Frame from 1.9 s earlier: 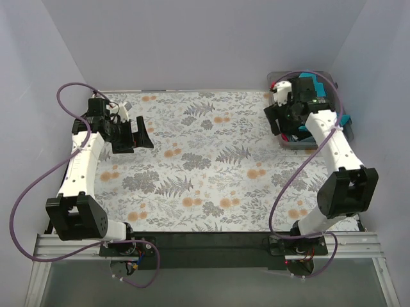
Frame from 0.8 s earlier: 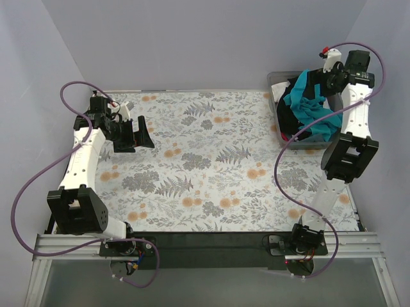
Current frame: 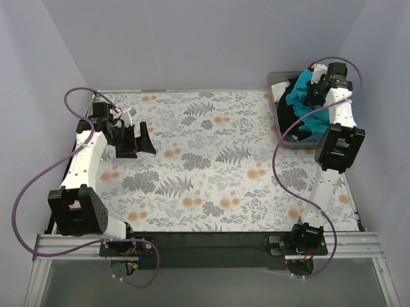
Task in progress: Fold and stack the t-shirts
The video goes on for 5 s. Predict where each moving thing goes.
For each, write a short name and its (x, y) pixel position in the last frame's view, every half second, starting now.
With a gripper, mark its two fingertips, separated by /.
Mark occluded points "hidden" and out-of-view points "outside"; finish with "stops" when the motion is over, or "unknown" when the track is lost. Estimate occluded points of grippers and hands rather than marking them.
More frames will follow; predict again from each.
teal t-shirt: (313, 106) (324, 96) (277, 71) (225, 147) (210, 165) (207, 166) (206, 167) (207, 159) stops
robot's left gripper: (137, 157)/(156, 152) (137, 156)/(156, 152) (138, 154)/(156, 149) (136, 145)/(153, 139) (149, 145)/(163, 146) (200, 151)/(208, 158) (214, 158)/(220, 167) (208, 142)/(209, 143) (216, 118)/(216, 119) (221, 126)/(221, 127) (222, 128)/(222, 129)
robot's right gripper: (307, 104)/(307, 104) (328, 69)/(328, 69) (292, 43)/(292, 43) (216, 126)/(226, 110) (233, 145)/(246, 135) (240, 159)/(250, 154) (242, 162)/(252, 158) (241, 159)/(250, 154) (244, 125)/(255, 112) (235, 130)/(239, 114) (219, 137)/(220, 126)

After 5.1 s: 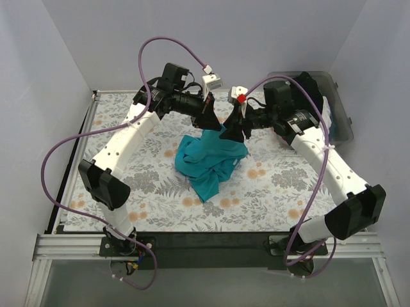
teal t-shirt: (209, 159) (209, 161) (210, 166) (215, 158) (219, 152) (212, 176) (213, 177) (208, 166) stops
robot's left gripper: (222, 128)/(222, 129) (197, 112)/(202, 116) (186, 136)/(196, 140) (190, 150)/(191, 150) (168, 139)/(171, 143) (159, 172)/(167, 181) (157, 187)/(167, 195) (147, 162)/(152, 165) (156, 154)/(160, 171) (169, 174)/(164, 187) (167, 172)/(160, 184)
robot's right gripper: (218, 136)/(219, 128) (227, 135)/(227, 135) (247, 175)/(247, 175) (254, 155)/(254, 155) (267, 140)/(267, 140) (272, 167)/(272, 167) (271, 169)/(271, 169) (265, 165)/(265, 165) (262, 161)/(262, 161) stops

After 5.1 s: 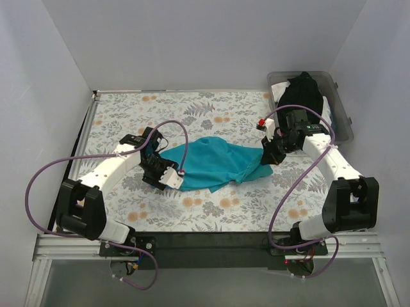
teal t-shirt: (208, 164) (208, 164) (208, 164) (208, 164) (217, 140) (217, 123) (202, 107) (209, 50) (200, 96) (197, 112) (196, 141)
robot's left gripper: (167, 173)/(160, 185) (165, 176)/(159, 184) (162, 173)/(157, 179) (159, 167)/(158, 168) (140, 111)/(141, 112) (119, 91)/(121, 92) (129, 49)/(131, 50) (116, 31)/(118, 31) (131, 104)/(132, 104) (129, 130)/(130, 131) (127, 180)/(134, 193)
robot's right gripper: (261, 163)/(261, 163) (261, 163)/(261, 163) (261, 163)/(261, 163) (262, 158)/(262, 158) (278, 101)/(278, 101) (304, 74)/(304, 74) (282, 43)/(282, 43) (283, 15)/(283, 15) (255, 86)/(255, 86) (260, 113)/(260, 113) (261, 176)/(261, 163)

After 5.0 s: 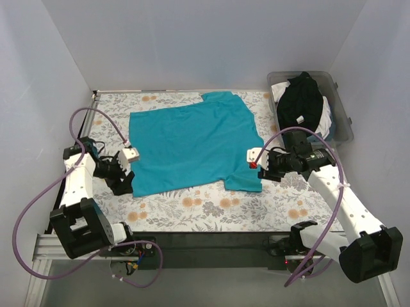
teal t-shirt: (195, 143) (195, 143) (196, 145) (197, 155) (199, 159) (199, 159) (199, 159) (197, 159) stops
robot's left gripper: (127, 178)/(133, 191) (127, 161)/(137, 165) (129, 173)/(138, 175) (122, 186)/(130, 190) (118, 139)/(130, 142) (140, 124)/(150, 123) (147, 117)/(155, 116) (146, 122)/(152, 121) (142, 123)/(150, 120) (138, 112)/(149, 109) (134, 111)/(146, 108)
robot's right gripper: (261, 176)/(262, 163) (249, 161)/(250, 156) (249, 175)/(251, 171) (247, 201)/(248, 194) (241, 141)/(246, 134) (244, 120)/(251, 116) (246, 115)/(252, 112) (245, 114)/(252, 111) (242, 110)/(251, 108) (242, 110)/(250, 109) (241, 111)/(246, 110)

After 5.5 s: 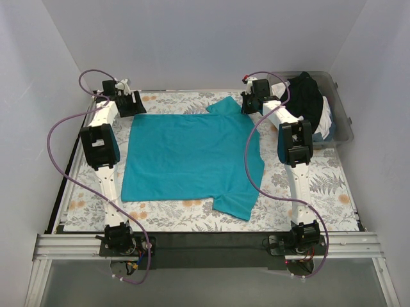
teal t-shirt: (195, 158) (195, 158) (195, 158) (195, 158) (195, 158) (195, 158) (195, 160) (195, 165) stops
robot's left gripper: (135, 115)/(146, 112) (133, 110)/(142, 108) (135, 113)/(141, 112) (136, 114)/(139, 114) (135, 114)/(136, 113) (132, 116)/(133, 116) (128, 121)/(129, 121) (129, 129)/(130, 129) (129, 135)/(131, 135) stops
robot's right gripper: (243, 111)/(243, 111) (243, 108)/(243, 108) (242, 107)/(242, 107) (242, 107)/(242, 107) (242, 104)/(242, 104) (242, 103)/(242, 103) (245, 106)/(245, 106) (247, 115)/(247, 115) (248, 126)/(248, 126) stops

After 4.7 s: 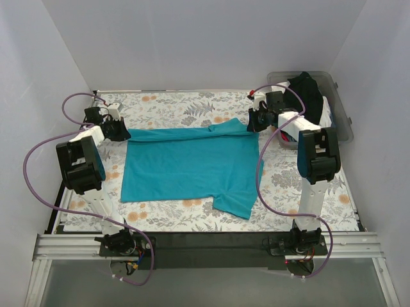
robot's left gripper: (129, 136)/(130, 136) (129, 137)/(130, 137) (128, 141)/(130, 141) (126, 129)/(133, 130) (176, 123)/(184, 124) (203, 127)/(212, 128) (209, 128)/(216, 128) (212, 129)/(214, 129) (210, 136)/(211, 136) (208, 139)/(209, 139) (204, 150)/(208, 151)
robot's right gripper: (248, 129)/(248, 129) (248, 128)/(248, 128) (249, 138)/(249, 138) (243, 119)/(249, 116) (239, 122)/(245, 120) (237, 123)/(243, 121) (236, 124)/(241, 123) (236, 124)/(236, 124) (237, 121)/(237, 121) (238, 135)/(238, 135) (241, 140)/(241, 140)

